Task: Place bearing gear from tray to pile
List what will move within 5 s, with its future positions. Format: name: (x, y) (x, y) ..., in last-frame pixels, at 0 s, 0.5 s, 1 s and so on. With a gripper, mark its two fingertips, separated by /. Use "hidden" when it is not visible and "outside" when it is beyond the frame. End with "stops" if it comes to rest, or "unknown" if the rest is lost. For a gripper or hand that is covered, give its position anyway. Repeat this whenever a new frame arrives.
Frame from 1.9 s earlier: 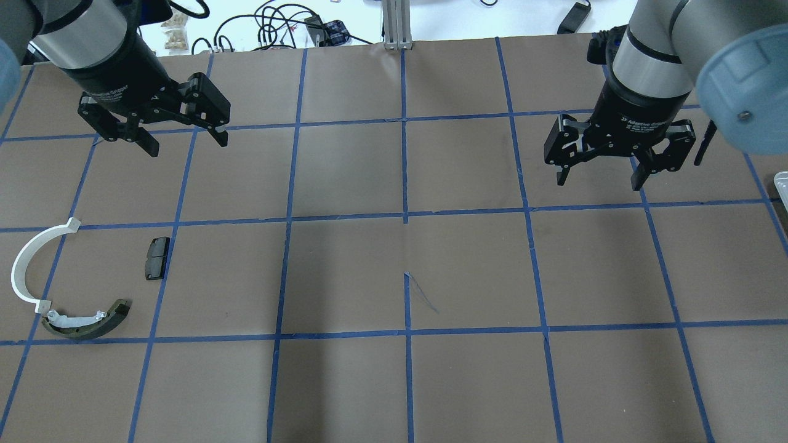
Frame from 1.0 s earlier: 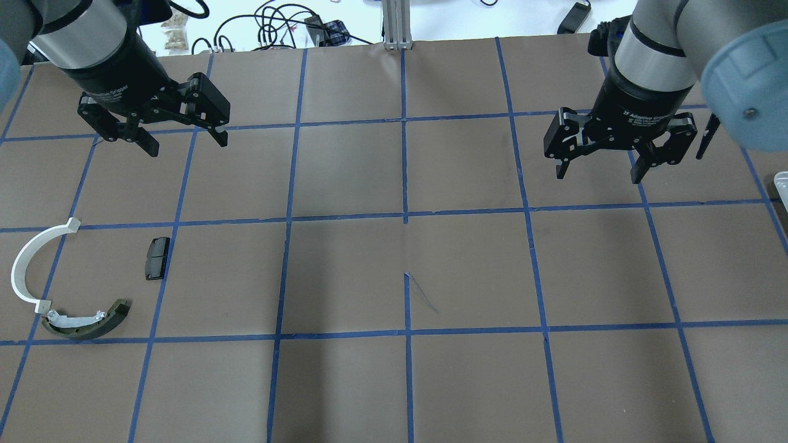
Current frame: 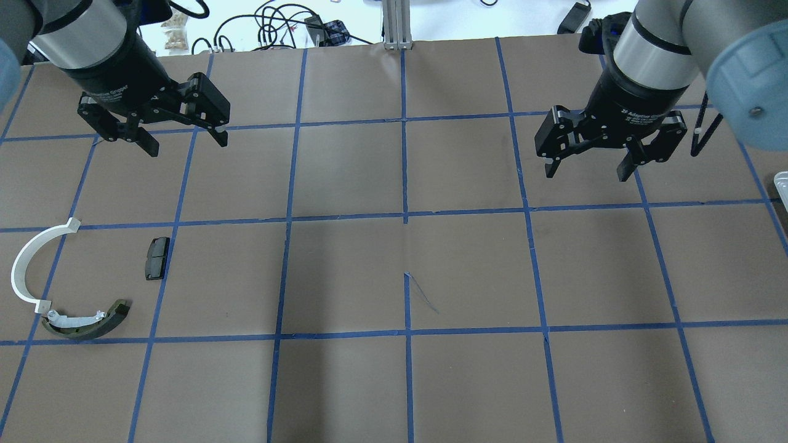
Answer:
robot's right gripper: (551, 173)/(618, 177) (634, 164)/(701, 164) (728, 161)/outside outside outside outside outside outside outside outside (726, 145)/(733, 145)

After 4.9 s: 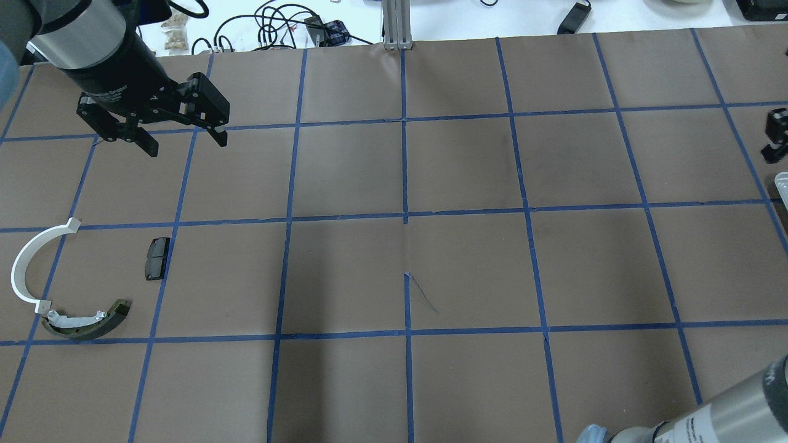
small black bearing gear: hidden hidden (484, 182) (411, 222) (368, 250) (358, 256) stops
robot's left gripper: (160, 151)/(223, 141) (160, 151)/(223, 141) (160, 151)/(223, 141) (160, 151)/(223, 141) (160, 151)/(223, 141) (161, 149)/(224, 140) (161, 151)/(224, 141) (204, 179)/(257, 170) (253, 197)/(298, 188) (304, 206)/(347, 200) (329, 255)/(371, 250)
robot's right gripper: (769, 156)/(777, 156) (620, 145)/(628, 145) (480, 178)/(487, 179) (389, 224)/(396, 225) (367, 246)/(374, 247) (367, 218)/(406, 225) (463, 172)/(509, 177) (584, 162)/(629, 154) (695, 171)/(731, 151) (781, 197)/outside outside

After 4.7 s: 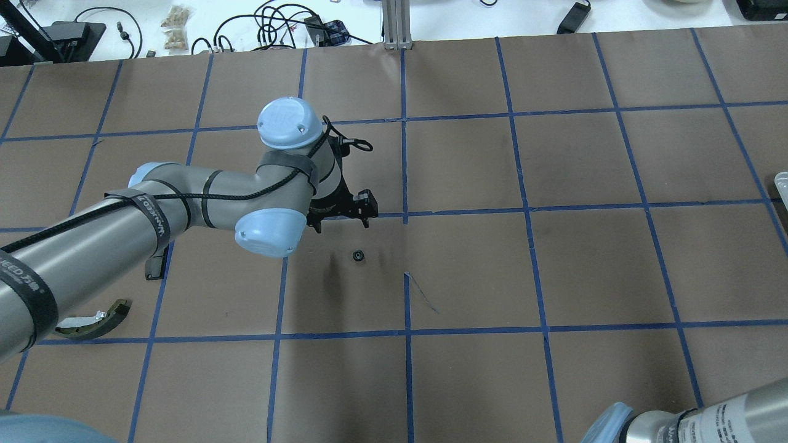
small black bearing gear: (358, 256) (358, 256) (358, 256) (358, 256) (354, 250) (310, 237) (243, 225) (168, 228) (114, 237) (119, 247) (119, 250)
small black bearing gear: hidden hidden hidden hidden hidden hidden hidden hidden hidden (641, 151) (524, 152)
robot's left gripper: (321, 227)/(365, 222) (330, 263)/(372, 258) (337, 256)/(379, 249) (344, 258)/(373, 253) (349, 253)/(363, 250) (319, 235)/(333, 233) (245, 226)/(260, 225) (158, 229)/(173, 229) (109, 239)/(124, 239) (118, 250)/(132, 250) (115, 251)/(129, 251)
robot's right gripper: outside outside outside outside outside outside outside outside (773, 179)/(771, 169) (643, 153)/(643, 144) (520, 154)/(523, 146)

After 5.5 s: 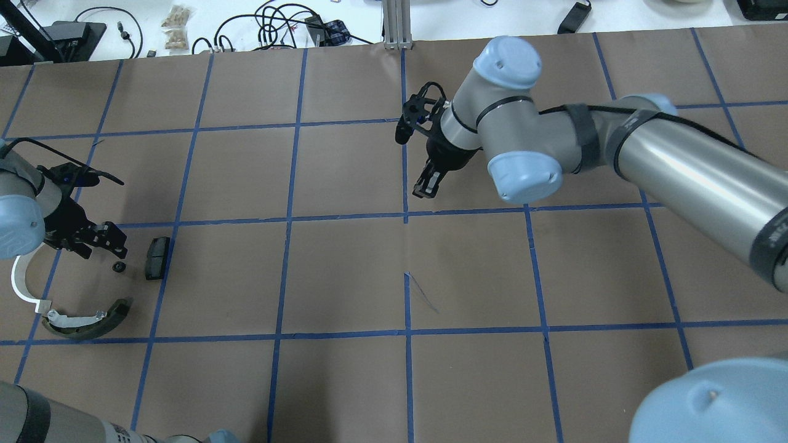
small black bearing gear: (424, 193) (386, 233) (362, 256) (365, 256) (367, 257) (368, 257) (368, 257) (368, 257) (368, 257) (363, 255) (325, 240)
robot's left gripper: (94, 255)/(124, 255) (95, 242)/(138, 241) (124, 233)/(169, 227) (149, 227)/(194, 221) (189, 219)/(235, 211) (267, 229)/(313, 217) (324, 249)/(368, 236) (341, 262)/(383, 250) (345, 262)/(385, 250) (359, 257)/(373, 252) (323, 241)/(335, 237)
robot's right gripper: (419, 193)/(423, 184) (378, 231)/(382, 221) (355, 249)/(360, 239) (356, 245)/(369, 214) (425, 193)/(456, 165) (500, 161)/(548, 153) (540, 159)/(602, 162) (550, 168)/(615, 171) (551, 170)/(616, 172) (561, 177)/(627, 178) (559, 182)/(626, 185)

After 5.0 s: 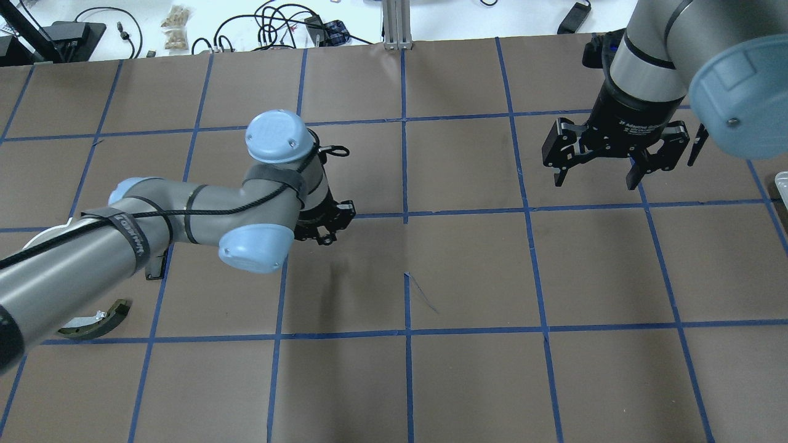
small black bearing gear: (326, 240) (236, 246) (146, 252) (96, 258) (88, 266) (91, 268) (96, 269) stops
robot's left gripper: (325, 241)/(336, 238) (231, 232)/(243, 230) (130, 247)/(142, 247) (81, 263)/(91, 264) (82, 268)/(92, 268) (91, 261)/(101, 260) (69, 251)/(108, 250) (94, 217)/(140, 213) (150, 181)/(205, 168) (190, 179)/(251, 167) (219, 184)/(281, 174)

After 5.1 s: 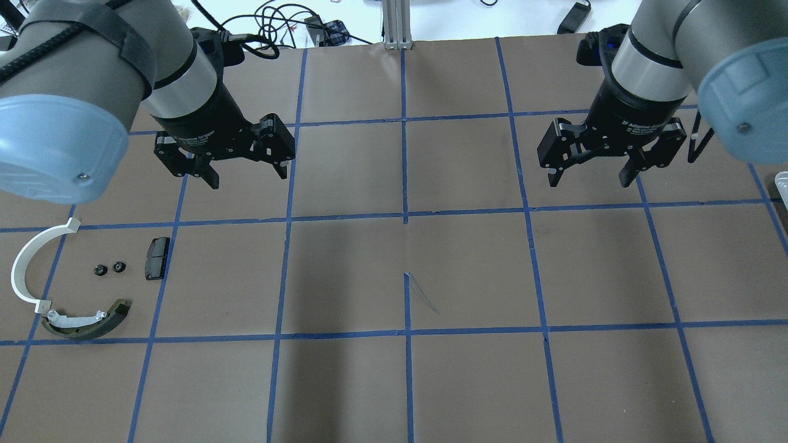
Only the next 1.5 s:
robot's left gripper: (221, 183)/(283, 174) (211, 171)/(273, 166) (202, 149)/(265, 145) (202, 147)/(265, 143)

